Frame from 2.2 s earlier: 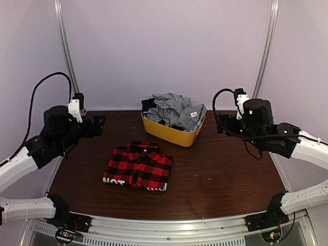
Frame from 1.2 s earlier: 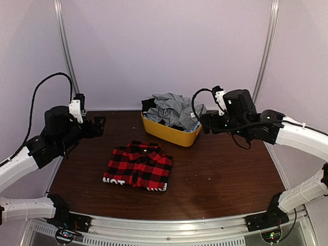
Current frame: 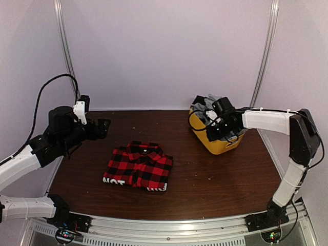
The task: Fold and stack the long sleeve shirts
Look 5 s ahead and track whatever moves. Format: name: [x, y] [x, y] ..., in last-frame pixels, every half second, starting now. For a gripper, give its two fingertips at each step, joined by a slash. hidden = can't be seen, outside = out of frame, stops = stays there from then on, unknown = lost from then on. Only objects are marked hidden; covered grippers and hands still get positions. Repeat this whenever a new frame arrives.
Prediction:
yellow plastic basket: [216, 131] [247, 135] [244, 128] stops
red and black plaid shirt: [139, 167] [139, 167] [139, 167] [138, 165] [134, 160] [109, 150] [100, 149] [99, 149] [93, 149] [87, 149] [86, 149]
grey button-up shirt: [218, 116] [252, 123] [249, 117] [249, 117] [249, 117] [249, 117] [249, 117] [249, 117] [249, 117] [249, 117] [241, 113]
black garment: [210, 117] hidden hidden hidden [241, 117] stops
robot's left gripper: [91, 120]/[110, 121] [96, 123]/[114, 125] [104, 137]/[122, 138] [130, 166]/[147, 174] [130, 163]/[146, 169] [102, 153]/[119, 155] [97, 151]/[114, 152] [126, 144]/[144, 145] [123, 155]/[140, 158] [113, 154]/[130, 155] [123, 143]/[140, 145]
robot's right gripper: [208, 136]/[208, 136] [231, 136]/[231, 136] [224, 132]/[237, 127] [218, 122]/[237, 116] [231, 124]/[250, 121] [242, 116]/[260, 116] [240, 114]/[258, 115] [238, 114]/[255, 116] [246, 114]/[263, 117] [253, 120]/[271, 121] [262, 129]/[270, 129]

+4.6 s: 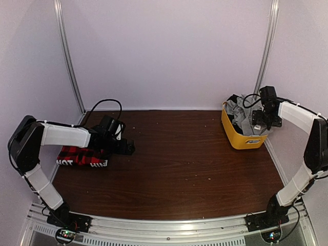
yellow plastic basket: [244, 128] [241, 129] [239, 129] [237, 129] [237, 129] [237, 129] [240, 129] [249, 127] [252, 126] [254, 126] [254, 126]
grey button-up shirt: [249, 117] [239, 111] [228, 106] [202, 101] [158, 117] [143, 156] [150, 167] [150, 167] [150, 167] [150, 167] [152, 162]
black garment: [241, 117] [241, 118] [240, 119] [239, 119] [238, 117] [238, 117] [241, 116] [250, 114] [251, 114] stops
robot's left gripper: [118, 148]/[135, 150] [123, 141]/[139, 143] [118, 132]/[136, 133] [109, 121]/[127, 121] [109, 111]/[123, 116] [105, 120]/[122, 123] [107, 125]/[125, 128] [115, 130]/[131, 135] [129, 152]/[145, 160] [135, 148]/[145, 153] [155, 133]/[155, 133]
robot's right gripper: [257, 121]/[275, 122] [264, 125]/[265, 125] [264, 31]/[264, 31] [172, 54]/[172, 55] [162, 32]/[162, 33] [194, 88]/[202, 93] [214, 121]/[227, 120] [233, 120]/[238, 120] [227, 113]/[243, 113] [209, 120]/[226, 117] [203, 125]/[219, 123]

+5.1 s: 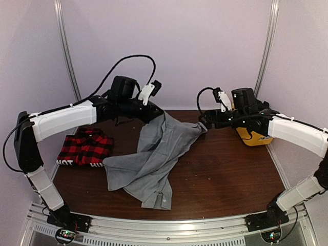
grey button-up shirt: [153, 160] [157, 147] [159, 150] [161, 155] [163, 155] [176, 149] [180, 152] [181, 153] stops
robot's left gripper: [162, 113]/[162, 113] [175, 83]/[175, 83] [174, 80]/[174, 80] [186, 92]/[186, 92] [180, 89]/[180, 89] [159, 91]/[171, 96] [154, 142]/[168, 154] [149, 154]/[156, 161] [152, 157]/[157, 162] [151, 158]/[161, 169] [149, 162]/[155, 168]
robot's right gripper: [199, 119]/[214, 116] [194, 110]/[206, 105] [196, 116]/[209, 110] [190, 113]/[200, 106] [194, 115]/[194, 115] [202, 99]/[202, 99] [210, 100]/[210, 100] [213, 103]/[213, 103] [216, 105]/[216, 105] stops

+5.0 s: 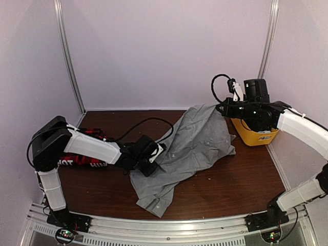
grey button-up shirt: [181, 154] [182, 155] [184, 142] [184, 111] [177, 130] [173, 145] [172, 149] [172, 149] [174, 150] stops
robot's left gripper: [149, 162]/[155, 167] [156, 160]/[156, 160] [140, 109]/[140, 109] [96, 52]/[96, 52] [117, 77]/[117, 77] [117, 89]/[132, 91] [113, 105]/[128, 110] [114, 122]/[129, 129] [126, 148]/[135, 163] [138, 169]/[142, 186] [138, 176]/[141, 192]
robot's right gripper: [217, 107]/[217, 107] [218, 110]/[218, 110] [233, 96]/[233, 96] [257, 73]/[257, 73] [219, 90]/[219, 90] [206, 105]/[222, 105] [206, 156]/[220, 149] [206, 174]/[213, 169] [215, 153]/[215, 153] [224, 146]/[224, 146] [224, 147]/[224, 147]

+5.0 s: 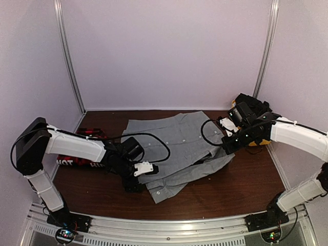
grey button-up shirt: [176, 151] [176, 150] [174, 138] [174, 114] [186, 101] [186, 112] [166, 130] [171, 151] stops
robot's left gripper: [138, 176]/[141, 191] [137, 179]/[137, 179] [136, 145]/[137, 146] [105, 64]/[106, 64] [95, 49]/[95, 49] [77, 50]/[77, 50] [107, 68]/[107, 68] [130, 116]/[131, 116] [126, 109]/[128, 109] [118, 113]/[131, 114] [129, 128]/[142, 129]
robot's right gripper: [224, 147]/[224, 147] [224, 147]/[224, 146] [227, 128]/[227, 128] [237, 86]/[237, 86] [265, 54]/[265, 54] [298, 47]/[297, 47] [248, 73]/[248, 73] [215, 112]/[215, 112] [208, 111]/[215, 110] [216, 116]/[228, 116] [204, 148]/[212, 147]

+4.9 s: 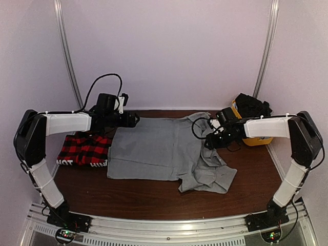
grey button-up shirt: [168, 151] [169, 150] [186, 151] [185, 151] [183, 151] [184, 151] [186, 152] [186, 152] [186, 152] [185, 150] [184, 149]
robot's left gripper: [126, 119]/[140, 120] [130, 141]/[143, 143] [131, 149]/[144, 152] [123, 150]/[136, 153] [120, 151]/[133, 155] [116, 152]/[129, 156] [114, 155]/[127, 159] [126, 151]/[139, 154] [127, 152]/[140, 156] [128, 157]/[140, 161] [128, 160]/[141, 163]
robot's right gripper: [205, 145]/[214, 144] [208, 148]/[214, 148] [229, 149]/[238, 149] [225, 142]/[235, 142] [215, 161]/[223, 161] [222, 160]/[233, 161] [223, 154]/[235, 156] [215, 133]/[227, 136] [227, 144]/[235, 144] [233, 113]/[233, 113] [216, 89]/[216, 89]

